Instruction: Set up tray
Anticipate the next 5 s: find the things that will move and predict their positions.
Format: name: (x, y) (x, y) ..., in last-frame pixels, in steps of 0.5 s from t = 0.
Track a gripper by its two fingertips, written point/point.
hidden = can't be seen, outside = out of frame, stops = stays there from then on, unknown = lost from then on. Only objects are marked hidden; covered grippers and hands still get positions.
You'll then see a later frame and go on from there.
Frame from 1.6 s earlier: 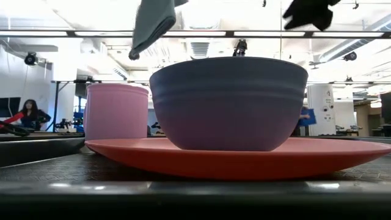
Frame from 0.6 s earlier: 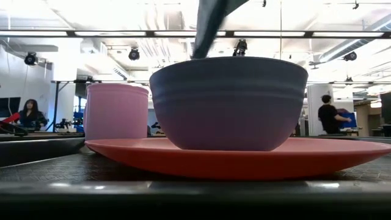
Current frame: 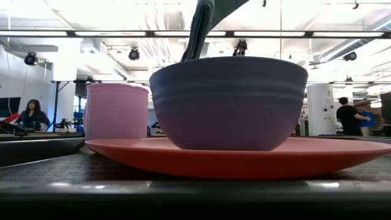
blue-grey cloth napkin: (210, 20) (213, 20) (216, 21) (228, 26) (273, 46) (318, 67) hidden hidden (354, 105) (362, 132) (373, 145)
robot's right gripper: outside outside outside outside outside (302, 10)/(302, 10) outside outside outside (339, 110)/(335, 108) (335, 87)/(317, 89)

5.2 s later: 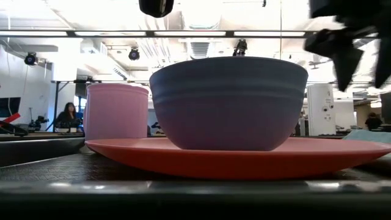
blue-grey cloth napkin: (373, 145) (373, 145) (373, 145) (377, 149) (382, 153) (385, 156) stops
red plate: (241, 157) (241, 157) (241, 157) (247, 158) (253, 160) (257, 161) stops
grey-purple bowl: (229, 102) (229, 102) (229, 103) (235, 101) (241, 99) (244, 98) stops
robot's left gripper: outside outside outside (205, 1)/outside (203, 12)/(206, 6) (189, 46)/(193, 42) (179, 52)/(183, 49) (155, 67)/(158, 65) (153, 76)/(154, 75) (151, 83)/(152, 83) (154, 93)/(155, 92)
robot's right gripper: (375, 87)/(344, 91) outside outside outside outside (348, 82)/(347, 82) (260, 94)/(261, 95) (240, 126)/(248, 128) (235, 138)/(244, 139) (237, 140)/(244, 140) (239, 144)/(244, 145)

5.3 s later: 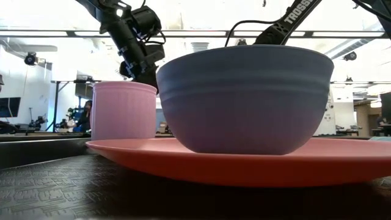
robot's left gripper: (155, 92)/(157, 91) (156, 91)/(158, 91) (157, 83)/(159, 82) (164, 63)/(166, 60) (161, 52)/(164, 48) (154, 58)/(157, 54) (137, 42)/(140, 39) (118, 62)/(122, 59) (111, 88)/(114, 86) (100, 106)/(114, 102) (109, 130)/(124, 127)
robot's right gripper: (240, 145)/(247, 146) (248, 148)/(249, 148) (256, 111)/(256, 111) (319, 78)/(319, 78) (371, 126)/(372, 126) outside (388, 147)/outside (330, 93)/(359, 98) (277, 84)/(296, 87) (255, 89)/(270, 93) (257, 90)/(272, 93)

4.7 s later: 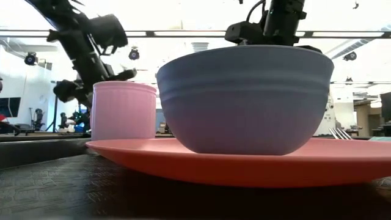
robot's left gripper: (109, 115)/(124, 109) (108, 139)/(123, 138) (111, 144)/(120, 144) (110, 145)/(115, 145) (109, 146)/(114, 147) (124, 139)/(126, 139) (163, 101)/(164, 101) (204, 45)/(205, 43) (207, 43)/(208, 42) (208, 43)/(209, 41) (209, 39)/(209, 37)
robot's right gripper: (255, 89)/(270, 93) (258, 89)/(274, 93) (264, 96)/(281, 99) (264, 97)/(281, 99) (264, 96)/(279, 98) (280, 74)/(291, 76) (294, 57)/(303, 60) (254, 31)/(259, 37) (230, 18)/(240, 34) (208, 22)/(221, 38) (215, 27)/(226, 40)

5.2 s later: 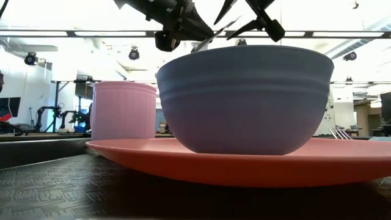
robot's left gripper: (210, 37)/(210, 35) (210, 35)/(211, 34) (211, 34)/(212, 33) (211, 34)/(211, 34) (189, 77)/(192, 74) (187, 122)/(193, 120) (181, 138)/(187, 139) (181, 147)/(183, 148) (190, 138)/(191, 138) (193, 134)/(193, 134) (204, 129)/(208, 127)
robot's right gripper: (216, 25)/(226, 38) (216, 30)/(226, 41) (220, 36)/(223, 39) (226, 43)/(226, 43) (236, 44)/(239, 47) (244, 36)/(259, 48) (245, 35)/(261, 48) (246, 37)/(262, 50) (246, 38)/(262, 50) (249, 41)/(263, 52) (249, 42)/(263, 52)

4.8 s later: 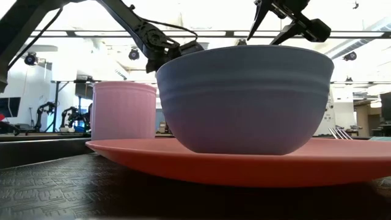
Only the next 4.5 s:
robot's left gripper: (202, 129)/(204, 128) (203, 141)/(209, 139) (206, 150)/(209, 150) (199, 156)/(201, 157) (200, 157)/(201, 158) (198, 160)/(200, 161) (196, 162)/(197, 163) stops
robot's right gripper: (249, 42)/(263, 52) (248, 41)/(263, 52) (249, 42)/(263, 52) (251, 45)/(266, 55) (243, 50)/(256, 61) (259, 100)/(261, 103) (239, 125)/(238, 125) (245, 143)/(241, 142) (243, 143)/(238, 141) (242, 152)/(237, 151)

